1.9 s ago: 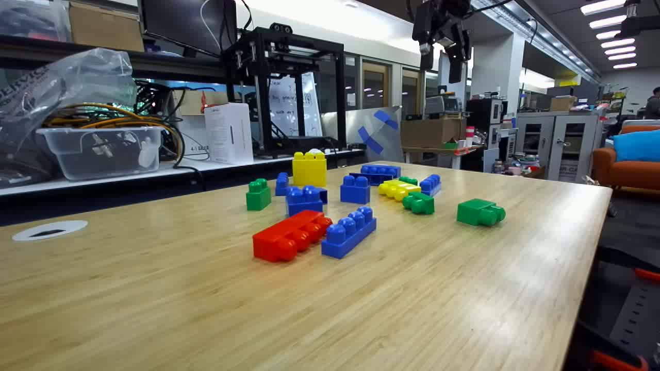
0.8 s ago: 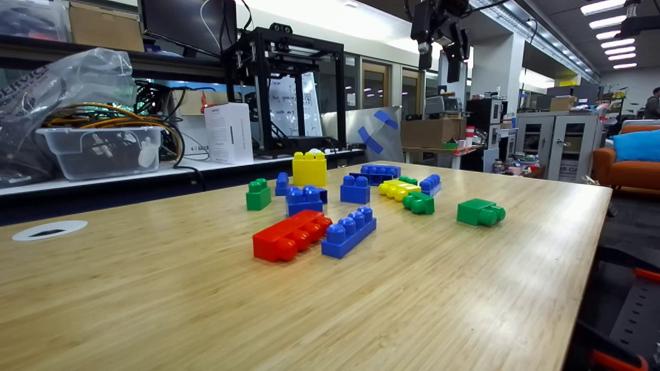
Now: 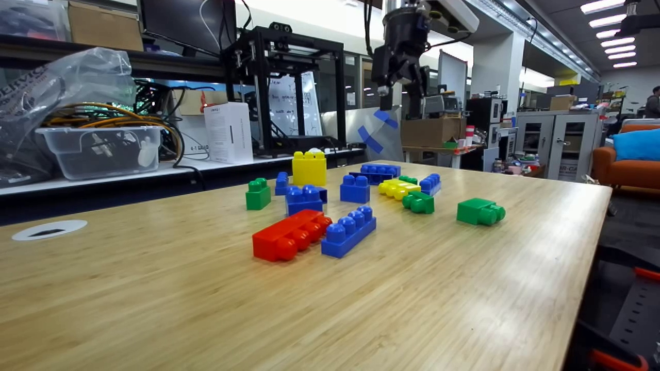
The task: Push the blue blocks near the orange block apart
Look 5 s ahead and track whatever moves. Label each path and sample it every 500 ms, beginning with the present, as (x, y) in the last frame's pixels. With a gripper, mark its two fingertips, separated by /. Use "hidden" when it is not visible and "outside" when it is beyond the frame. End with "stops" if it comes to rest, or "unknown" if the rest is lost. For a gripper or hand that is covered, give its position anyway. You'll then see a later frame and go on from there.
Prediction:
wide blue four-stud block: (304, 202) (304, 202) (304, 202) (304, 202) (301, 203) (289, 206) (276, 211) stops
gripper: (414, 118)/(389, 112) (375, 142)/(356, 141) (353, 163)/(350, 163) (341, 185)/(341, 186) (327, 199)/(326, 199) (305, 196)/(305, 197) (294, 199)/(294, 199) (293, 194)/(293, 194) (325, 154)/(309, 153) (344, 155)/(312, 155) (338, 171)/(304, 173)

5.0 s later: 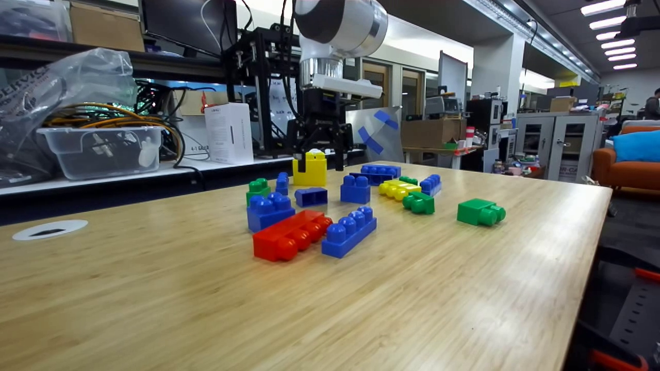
gripper: (338, 171)/(304, 173) (330, 178)/(296, 179) (325, 193)/(290, 196) (326, 193)/(291, 197) (327, 193)/(293, 198) (327, 192)/(293, 199) (330, 189)/(298, 195) (335, 183)/(303, 189) (329, 186)/(296, 190) (327, 191)/(295, 196) (322, 193)/(297, 197)

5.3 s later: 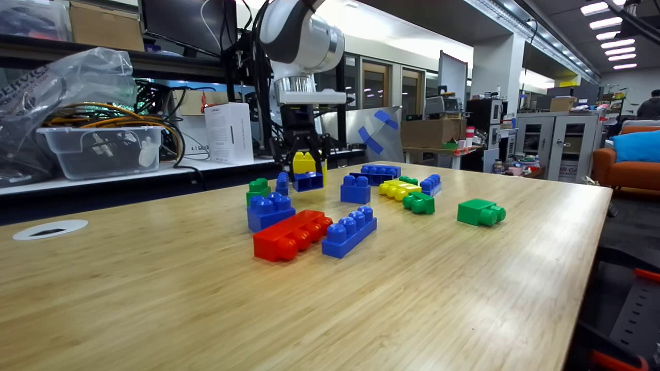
small blue two-stud block: (307, 181) (314, 143) (321, 142) (329, 150) (336, 159) (339, 170) (345, 175) (351, 177) (357, 178) stops
small blue two-stud block: (355, 190) (355, 190) (355, 190) (355, 190) (355, 190) (355, 190) (357, 188) (361, 187) (365, 185) stops
gripper: (318, 180)/(294, 183) (322, 134)/(297, 140) (353, 136)/(326, 143) (359, 144)/(331, 150) (348, 159)/(320, 162) (348, 173)/(319, 177) (359, 173)/(331, 177) (368, 175)/(342, 178) (367, 177)/(342, 181) stops

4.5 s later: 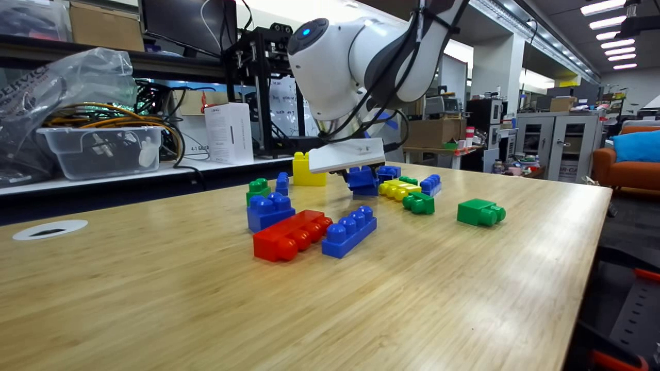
gripper: (372, 176)/(347, 180) (372, 177)/(347, 181) (373, 177)/(349, 181) (374, 179)/(350, 183) (375, 178)/(352, 182) (381, 178)/(355, 182) (384, 178)/(352, 182) (377, 174)/(344, 177) (371, 153)/(335, 155) (378, 153)/(339, 154) (381, 175)/(340, 178)

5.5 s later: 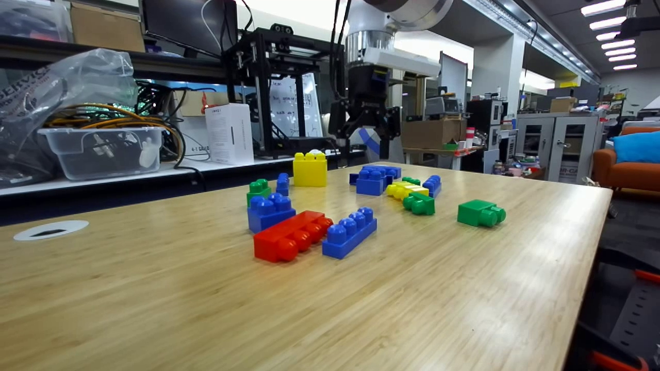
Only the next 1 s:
gripper: (380, 159)/(345, 159) (425, 114)/(402, 110) (426, 112)/(407, 107)

